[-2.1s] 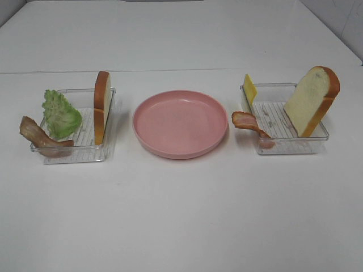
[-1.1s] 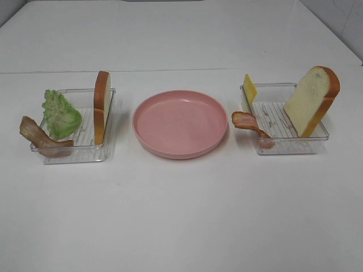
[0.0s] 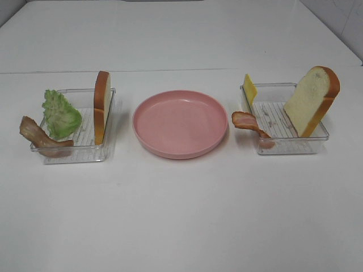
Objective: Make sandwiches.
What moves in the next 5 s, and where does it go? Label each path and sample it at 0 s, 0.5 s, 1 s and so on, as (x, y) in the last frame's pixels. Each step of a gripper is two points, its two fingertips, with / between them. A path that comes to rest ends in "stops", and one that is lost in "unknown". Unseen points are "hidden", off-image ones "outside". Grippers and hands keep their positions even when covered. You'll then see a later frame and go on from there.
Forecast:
white bread slice: (102, 107) (102, 107) (102, 107) (102, 107) (102, 107) (102, 107) (101, 108) (95, 102) (115, 81) (163, 73) (190, 98)
left gripper: outside outside (0, 86)/(19, 86) (25, 83)/(60, 85) (58, 85)/(103, 90) (80, 94)/(119, 100) (89, 98)/(115, 103) (88, 87)/(102, 92) (106, 67)/(119, 70) (150, 64)/(163, 62) (175, 88)/(189, 86)

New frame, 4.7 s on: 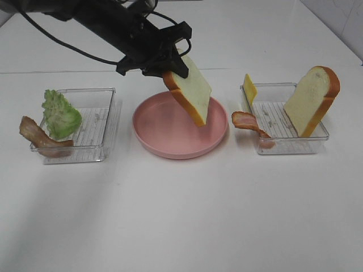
white bread slice: (188, 88) (192, 106) (191, 116) (185, 119) (179, 124) stops
left gripper: (172, 79)/(186, 76) (178, 97)/(191, 94) (170, 106)/(199, 96) (157, 109)/(188, 105) (136, 97)/(171, 99) (87, 86)/(126, 88) (41, 79)/(82, 80) (30, 87)/(70, 88) (26, 96)/(63, 98) (33, 103)/(62, 105) (38, 103)/(58, 105)

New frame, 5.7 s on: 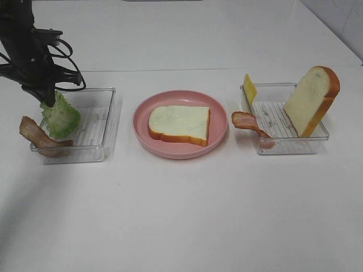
green lettuce leaf: (61, 115) (60, 84) (105, 44) (169, 61) (193, 92) (189, 104) (181, 114) (177, 117) stops
left gripper: (47, 104)/(52, 107) (52, 73)/(56, 75) (93, 35)/(98, 33) (161, 53)/(165, 50) (185, 84)/(190, 81) (176, 97)/(191, 92) (162, 106)/(188, 100) (134, 85)/(168, 83) (96, 71)/(134, 74) (54, 64)/(96, 72) (11, 74)/(55, 80)

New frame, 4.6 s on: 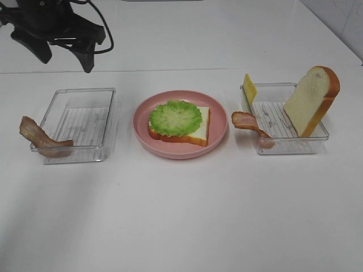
brown bacon strip: (44, 140) (44, 140) (44, 140) (44, 140) (45, 141) (51, 136) (76, 113) (124, 77) (168, 70) (199, 98) (185, 108)
left gripper: (46, 63)/(88, 72) (10, 80)/(55, 85) (8, 108)/(52, 110) (11, 128)/(52, 127) (25, 130)/(47, 130) (42, 123)/(47, 124) (71, 100)/(76, 99) (119, 64)/(123, 61) (163, 57)/(167, 53) (198, 86)/(202, 82) (178, 99)/(183, 96)

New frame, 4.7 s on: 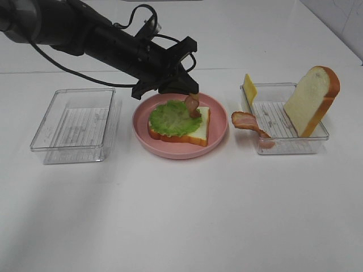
brown bacon strip: (192, 104) (181, 110) (171, 116) (169, 119) (168, 122) stops
left gripper: (194, 94)/(198, 91) (171, 102)/(175, 99) (145, 113)/(165, 108) (102, 87)/(134, 87) (60, 61)/(103, 67) (4, 22)/(47, 29) outside outside outside outside outside

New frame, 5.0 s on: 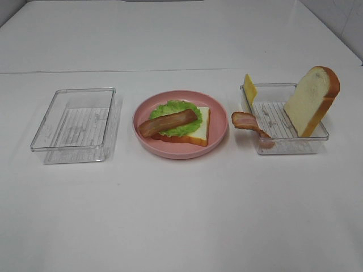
pink streaky bacon strip: (253, 128) (253, 128) (253, 128) (253, 128) (253, 128) (253, 128) (253, 128) (253, 128) (254, 127) (258, 127) (260, 127)
right gripper: outside (337, 110)/(362, 116) (319, 99)/(357, 107) (287, 101)/(326, 100) (255, 105)/(294, 95) (224, 120)/(259, 106) (219, 121)/(253, 106) (221, 127)/(256, 109) (229, 130)/(259, 113) (242, 126)/(257, 114) (249, 123)/(255, 115)

